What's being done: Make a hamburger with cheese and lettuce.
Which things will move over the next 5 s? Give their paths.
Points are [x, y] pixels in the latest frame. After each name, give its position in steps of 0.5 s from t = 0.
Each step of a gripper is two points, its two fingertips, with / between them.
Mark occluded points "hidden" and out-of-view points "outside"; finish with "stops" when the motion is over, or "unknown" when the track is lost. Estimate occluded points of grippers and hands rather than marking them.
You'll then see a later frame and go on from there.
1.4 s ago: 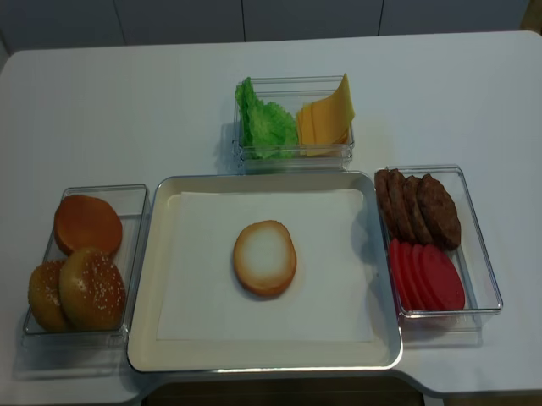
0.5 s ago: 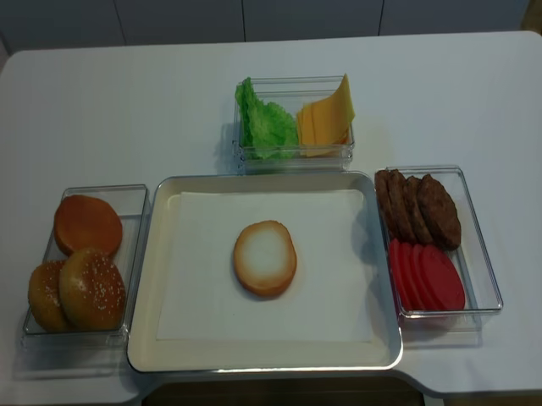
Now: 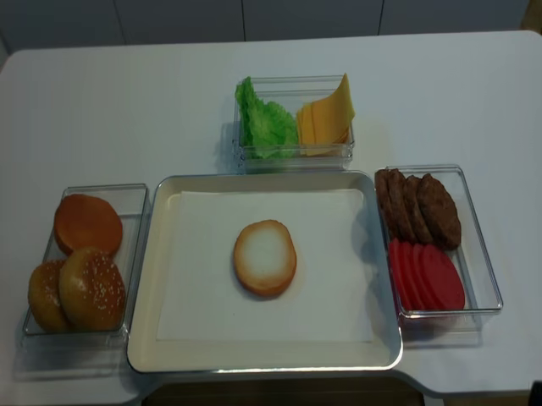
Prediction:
black robot gripper: outside outside outside [371, 103]/[375, 82] [312, 97]/[333, 88] [262, 94]/[297, 92] [250, 96]/[283, 94] [238, 98]/[270, 95] [241, 97]/[272, 93] [246, 96]/[276, 91] [248, 99]/[277, 94]

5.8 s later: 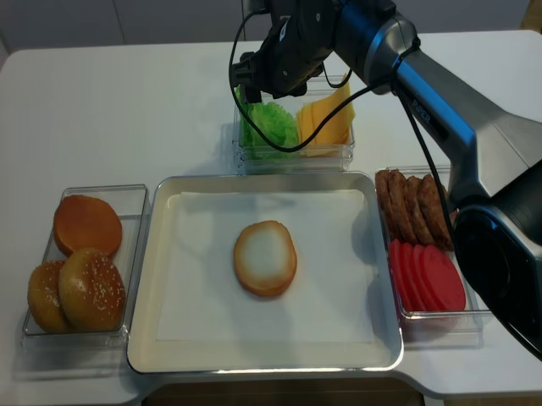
green lettuce leaf: [254, 118] [254, 118] [256, 119] [257, 120] [260, 118] [267, 112] [275, 109] [284, 106] [287, 101] [284, 95] [286, 118]
black robot gripper: [250, 103]/[277, 98] [250, 104]/[276, 98] [253, 105]/[264, 102] [256, 110]/[262, 108] [259, 108]/[263, 106] [264, 100]/[269, 98] [275, 94]/[279, 93] [285, 88]/[289, 87] [289, 82]/[293, 81] [285, 77]/[290, 76] [287, 103]/[291, 102]

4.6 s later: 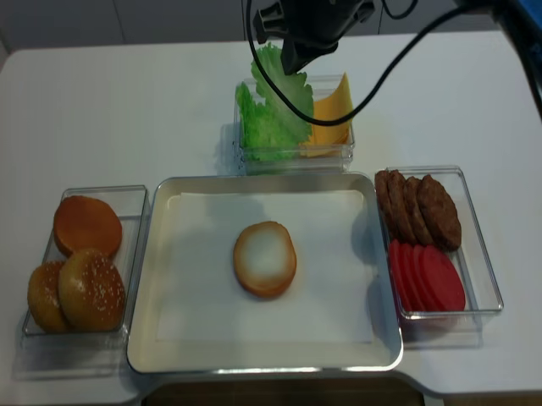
green lettuce leaf: [283, 93] [287, 128] [291, 162] [294, 185] [293, 192] [293, 183] [291, 178] [287, 185] [282, 192] [279, 197] [276, 207]
black robot gripper: [285, 75]/[289, 74] [288, 114]/[292, 113] [291, 153]/[295, 152] [293, 175]/[297, 174] [292, 178]/[296, 177] [292, 170]/[297, 169] [291, 168]/[295, 167] [286, 177]/[290, 176] [281, 186]/[285, 185] [275, 190]/[280, 189] [274, 198]/[278, 198]

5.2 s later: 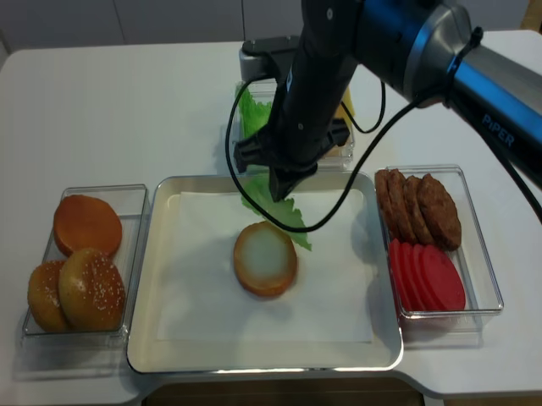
green lettuce leaf: [275, 211] [270, 222] [266, 225] [276, 209] [291, 191] [289, 205] [277, 221] [274, 234] [268, 254] [262, 266] [262, 266]
black robot gripper: [274, 202]/[278, 201] [262, 214]/[266, 213] [264, 212]/[268, 212] [278, 195]/[282, 194] [290, 179]/[294, 178] [285, 193]/[289, 192] [270, 210]/[274, 209] [264, 223]/[268, 222] [258, 237]/[265, 235] [254, 239]/[270, 233] [251, 223]/[277, 214]

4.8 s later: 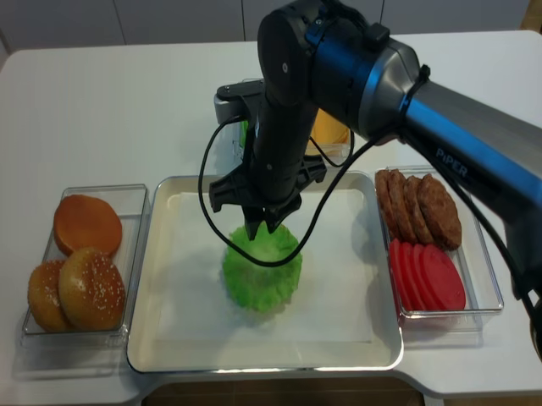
black robot gripper: [251, 240]/[271, 233] [251, 197]/[287, 184] [262, 160]/[308, 145] [339, 163]/[372, 170] [452, 225]/[487, 246] [513, 277]/[510, 250] outside outside outside outside outside

